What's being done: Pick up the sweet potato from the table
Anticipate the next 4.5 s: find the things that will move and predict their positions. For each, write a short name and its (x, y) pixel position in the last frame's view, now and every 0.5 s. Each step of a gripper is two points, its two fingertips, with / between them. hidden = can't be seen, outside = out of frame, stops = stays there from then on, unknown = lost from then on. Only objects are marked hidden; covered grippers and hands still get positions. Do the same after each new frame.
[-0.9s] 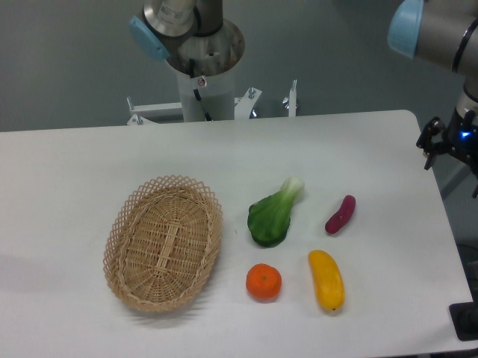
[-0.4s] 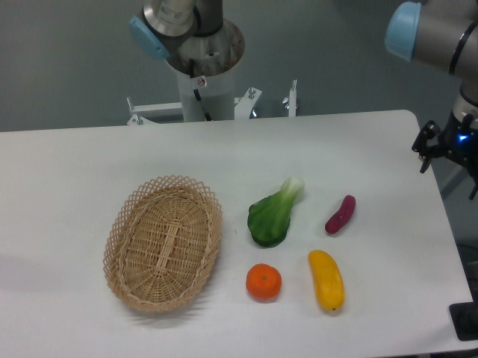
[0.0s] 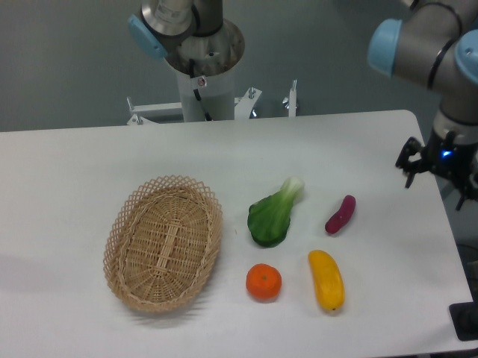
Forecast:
purple sweet potato: (341, 215) (341, 215) (341, 215) (341, 215) (341, 215) (341, 215) (341, 215) (361, 223) (379, 222) (409, 213)
gripper: (460, 200)/(412, 181) (423, 231)/(378, 215) (376, 236)/(337, 220) (352, 224)/(320, 202) (352, 227)/(321, 205) (344, 225)/(330, 216) (344, 224)/(337, 219) (365, 232)/(357, 227) (384, 232)/(374, 227) (416, 223)/(404, 220)

